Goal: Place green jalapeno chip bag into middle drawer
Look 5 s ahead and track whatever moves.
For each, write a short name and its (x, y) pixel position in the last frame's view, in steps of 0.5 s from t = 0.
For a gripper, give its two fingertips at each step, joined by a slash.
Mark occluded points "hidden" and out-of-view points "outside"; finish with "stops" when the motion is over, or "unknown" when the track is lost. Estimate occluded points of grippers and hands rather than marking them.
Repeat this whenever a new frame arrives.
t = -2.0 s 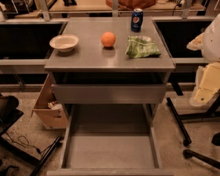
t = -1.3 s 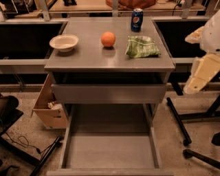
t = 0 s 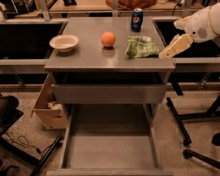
green jalapeno chip bag: (142, 47) (142, 47) (142, 47) (142, 47) (142, 47) (140, 46) (139, 45) (147, 37) (156, 30) (161, 36) (158, 42)
white gripper with yellow fingers: (161, 57)/(174, 23) (150, 53)/(166, 24) (142, 52)/(157, 28) (137, 54)/(149, 33) (131, 56)/(140, 39) (134, 52)/(139, 42) (136, 48)/(138, 45) (146, 40)/(148, 36) (155, 32)/(158, 28) (159, 39)/(162, 35) (156, 45)/(159, 41)

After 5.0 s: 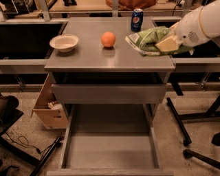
green jalapeno chip bag: (158, 42) (135, 62) (110, 95) (96, 121) (92, 130) (95, 133) (100, 135) (102, 140) (101, 140) (101, 147) (102, 153)
white gripper with yellow fingers: (156, 45)/(159, 41) (135, 67)/(138, 61) (112, 101)/(115, 94) (99, 126)/(101, 120) (95, 134)/(97, 129) (97, 136)/(99, 131) (102, 139)/(104, 134) (104, 142)/(106, 137) (102, 144)/(106, 135) (101, 148)/(108, 131) (100, 154)/(112, 127)

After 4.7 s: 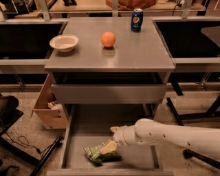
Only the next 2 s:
white gripper with yellow fingers: (101, 152)/(111, 129) (100, 156)/(113, 126) (108, 160)/(119, 123) (121, 164)/(127, 119) (134, 168)/(134, 116)

